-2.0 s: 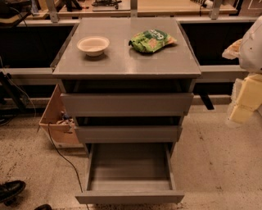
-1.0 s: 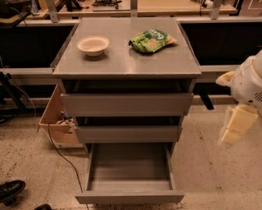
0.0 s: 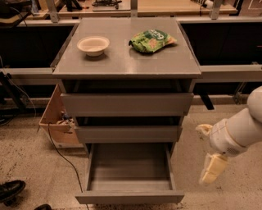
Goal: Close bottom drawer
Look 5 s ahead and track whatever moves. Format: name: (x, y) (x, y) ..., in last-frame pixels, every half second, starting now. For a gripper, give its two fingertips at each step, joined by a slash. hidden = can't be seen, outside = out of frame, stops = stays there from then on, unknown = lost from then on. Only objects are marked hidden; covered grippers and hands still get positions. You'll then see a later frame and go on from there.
robot gripper with yellow fingers: (196, 128)/(203, 183) (186, 144)/(191, 196) (180, 151)/(183, 203) (178, 154)/(180, 204) (172, 158)/(172, 204) (167, 162)/(166, 204) (163, 166)/(161, 205) (157, 170)/(154, 206) (154, 173)/(151, 208) (152, 174)/(149, 208) (151, 173)/(147, 207)

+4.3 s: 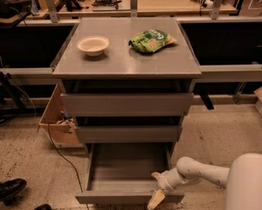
grey drawer: (129, 171) (129, 171) (129, 171) (129, 171) (129, 171) (129, 169) (129, 166) (129, 163) (129, 164) stops
robot gripper with yellow fingers: (152, 174)/(149, 208) (152, 173)/(148, 207) (151, 172)/(146, 206) (151, 171)/(145, 204) (150, 169)/(144, 201) (148, 172)/(143, 196) (145, 176)/(142, 191) (143, 178)/(141, 187) (145, 174)/(141, 191) (148, 168)/(142, 197) (145, 166)/(139, 193)

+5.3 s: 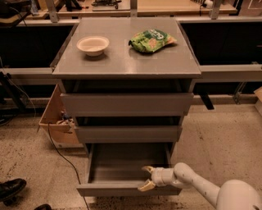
grey drawer: (129, 166) (129, 159) (129, 155) (129, 153) (129, 153) (129, 153) (129, 152) (129, 149) (129, 145) (129, 143) (129, 141)
robot gripper with yellow fingers: (142, 168)/(138, 189) (140, 170)/(139, 179) (140, 171)/(140, 174) (140, 172)/(140, 174) (142, 176)/(142, 177) (142, 175)/(142, 177) (142, 174)/(142, 176) (140, 170)/(140, 172) (135, 166)/(135, 168) (132, 163)/(131, 164) (129, 160)/(129, 161)

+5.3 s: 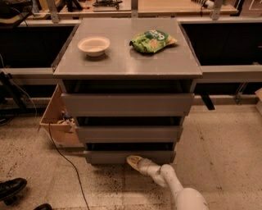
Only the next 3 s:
robot gripper with yellow fingers: (128, 157)/(127, 159) (129, 157)/(128, 159) (130, 157)/(129, 159) (134, 159)/(133, 160) (145, 165)/(145, 167) (159, 164)/(158, 165) (169, 161)/(169, 163)

